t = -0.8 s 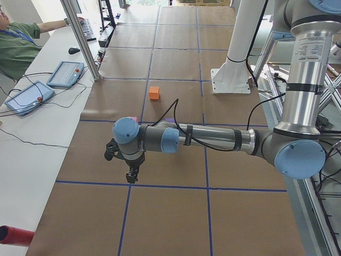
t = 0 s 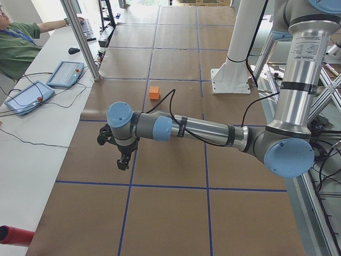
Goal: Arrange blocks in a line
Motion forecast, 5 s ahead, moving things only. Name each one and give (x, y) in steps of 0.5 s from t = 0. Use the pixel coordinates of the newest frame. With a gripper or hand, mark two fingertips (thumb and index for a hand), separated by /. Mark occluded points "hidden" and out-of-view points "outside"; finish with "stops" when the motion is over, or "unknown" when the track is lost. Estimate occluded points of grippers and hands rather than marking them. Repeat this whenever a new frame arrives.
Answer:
orange block: (154, 93) hidden hidden (154, 93) (154, 93) (154, 93) (154, 93) (153, 95) (151, 99) (150, 108) (149, 118)
robot gripper: (122, 170)/(126, 166) (121, 144)/(125, 141) (129, 120)/(131, 117) (143, 97)/(143, 94) (147, 94)/(147, 91) (151, 96)/(151, 93) (153, 98)/(153, 94) (153, 100)/(153, 95) (151, 103)/(151, 99) (149, 112)/(149, 108) (148, 122)/(148, 118)

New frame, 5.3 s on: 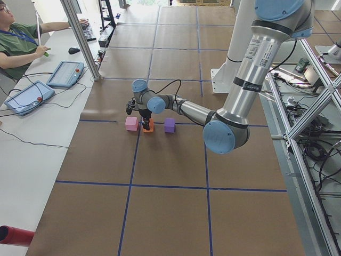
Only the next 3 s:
robot gripper: (147, 130)/(148, 125) (141, 127)/(142, 123) (140, 147)/(142, 143) (140, 171)/(143, 167) (140, 194)/(144, 189) (138, 194)/(142, 189) (137, 194)/(140, 188)
hand on the left: (46, 47)/(51, 49) (49, 50)/(53, 52) (57, 49)/(61, 51) (65, 48)/(71, 50) (74, 47)/(79, 49) stops

